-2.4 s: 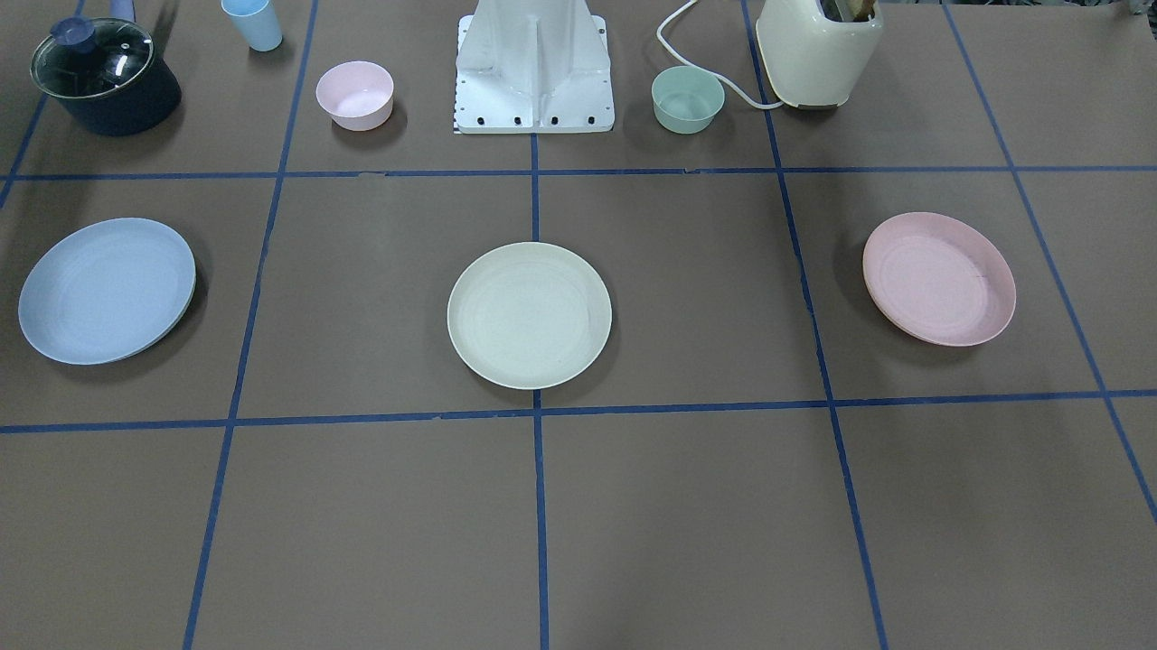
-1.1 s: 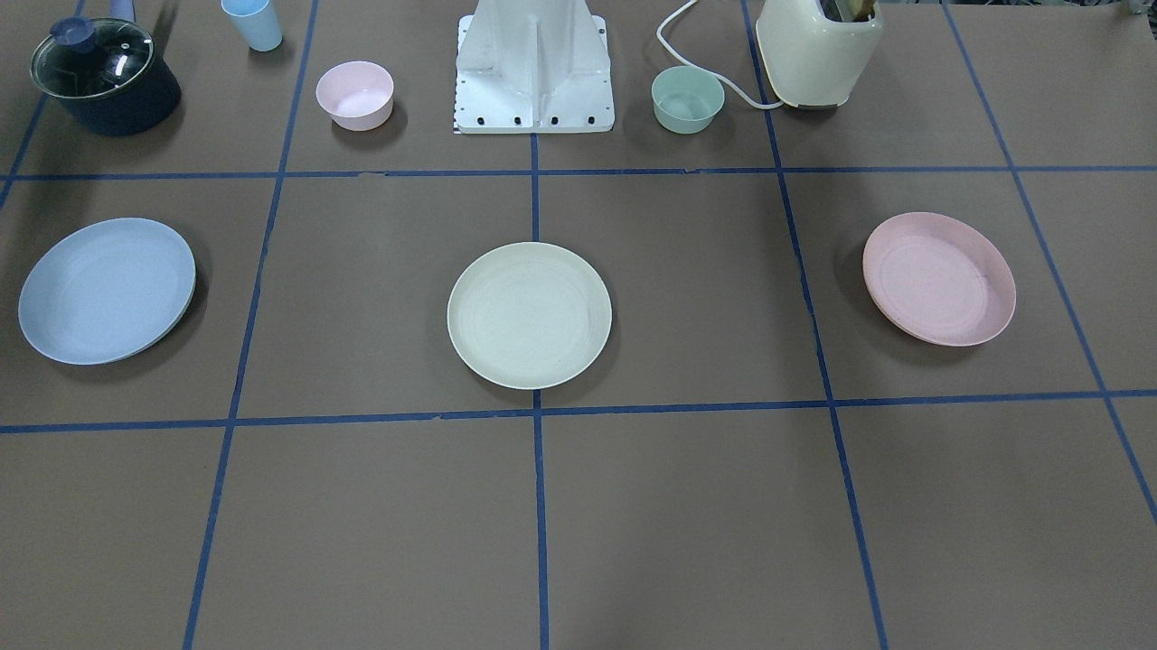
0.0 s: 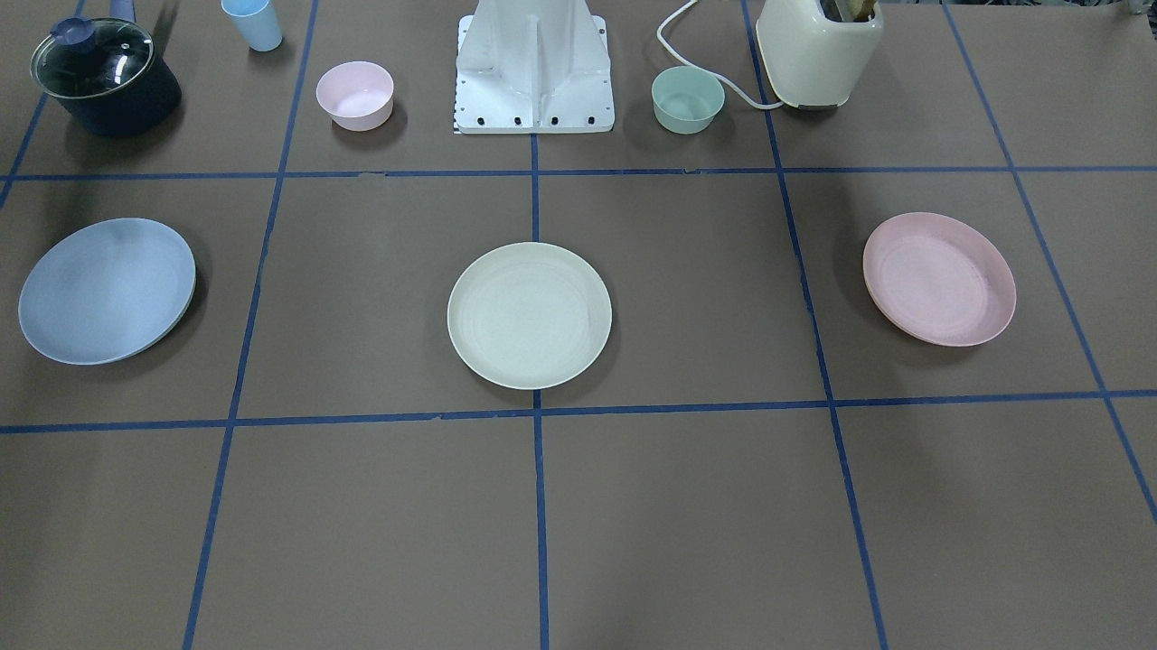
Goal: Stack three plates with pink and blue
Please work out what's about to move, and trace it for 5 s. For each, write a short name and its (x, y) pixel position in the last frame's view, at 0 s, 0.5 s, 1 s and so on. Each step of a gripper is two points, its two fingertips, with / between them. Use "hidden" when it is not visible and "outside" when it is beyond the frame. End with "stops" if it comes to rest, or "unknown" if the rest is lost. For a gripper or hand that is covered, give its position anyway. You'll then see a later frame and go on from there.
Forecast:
pink plate: (938, 278) (938, 278) (935, 275) (926, 266) (917, 257) (841, 262) (742, 272) (648, 284) (577, 303) (521, 317) (524, 313)
robot's left gripper: outside outside/(1100, 283) (1077, 306)/(1022, 289) (1028, 303)/(989, 290) (995, 286)/(992, 285) (988, 277)/(986, 276) (921, 285)/(918, 284) (709, 305)/(706, 304) (618, 329)/(615, 329) (604, 325)/(601, 325) (607, 323)/(604, 322)
robot's right gripper: outside (19, 326)/outside stops

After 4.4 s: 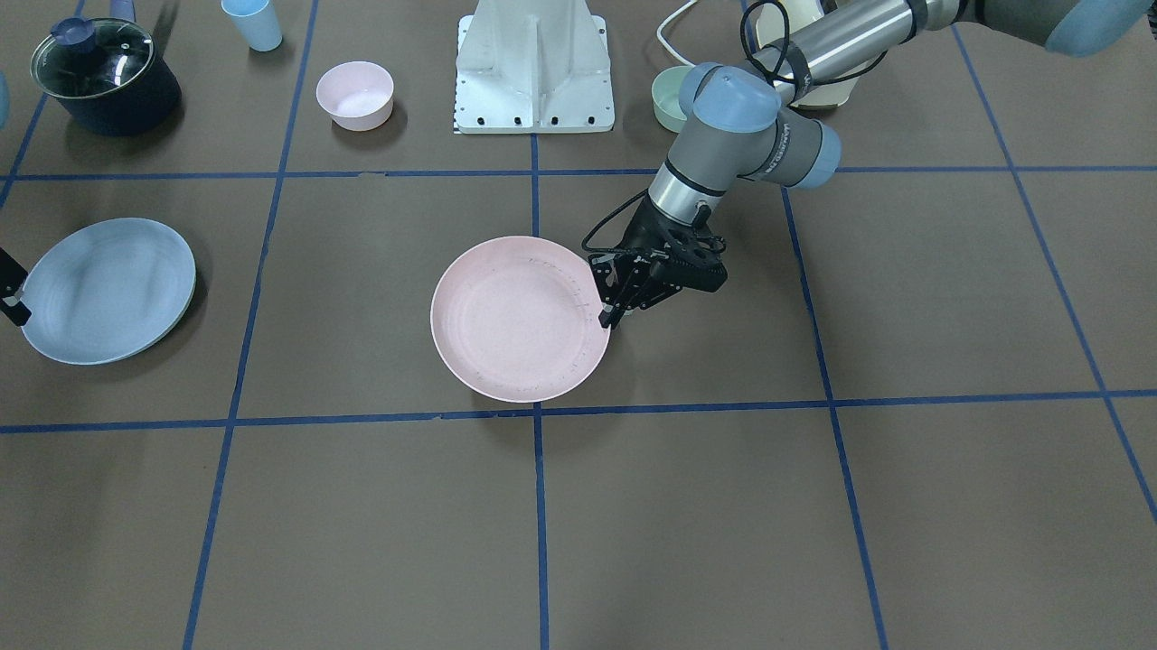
blue plate: (107, 291) (107, 291) (107, 291) (107, 291) (107, 291) (107, 291) (107, 291) (117, 287) (127, 284) (137, 280) (263, 289)
robot's left gripper: (605, 326)/(602, 326) (607, 323)/(604, 323) (606, 320)/(603, 320) (605, 317)/(602, 316) (629, 315)/(589, 303) (740, 284)/(673, 257) (1047, 322)/(960, 283) outside/(1124, 295) stops
robot's right gripper: (25, 325)/outside (25, 325)/outside (25, 325)/outside (25, 325)/outside (25, 325)/outside (33, 312)/outside (43, 269)/outside (65, 269)/(2, 278) (51, 284)/(24, 288) (55, 293)/(52, 294) (131, 299)/(128, 299)

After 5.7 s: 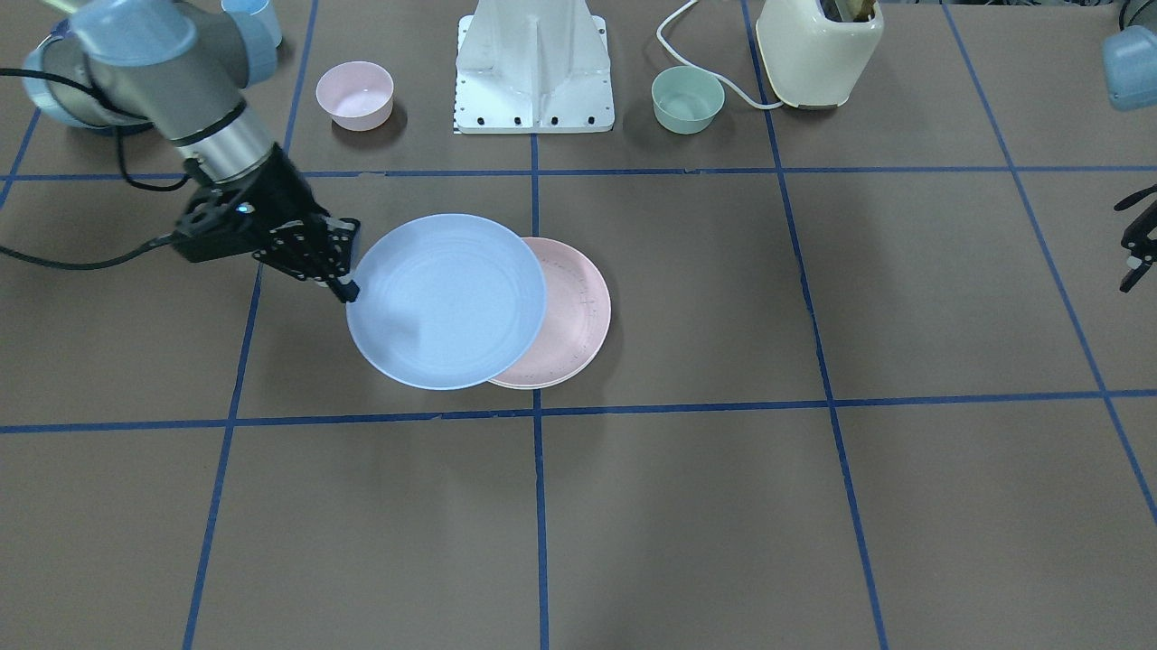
blue plate: (446, 302) (482, 306) (518, 309) (528, 311) stops
robot's left gripper: outside/(1130, 292) outside/(1130, 292) outside/(1130, 292) outside/(1131, 293) outside/(1155, 287) outside outside outside outside stops
robot's right gripper: (356, 300)/(353, 300) (445, 286)/(442, 286) (452, 294)/(443, 295) (455, 285)/(396, 288) (357, 304)/(280, 311) (113, 327)/(11, 342) outside outside outside stops

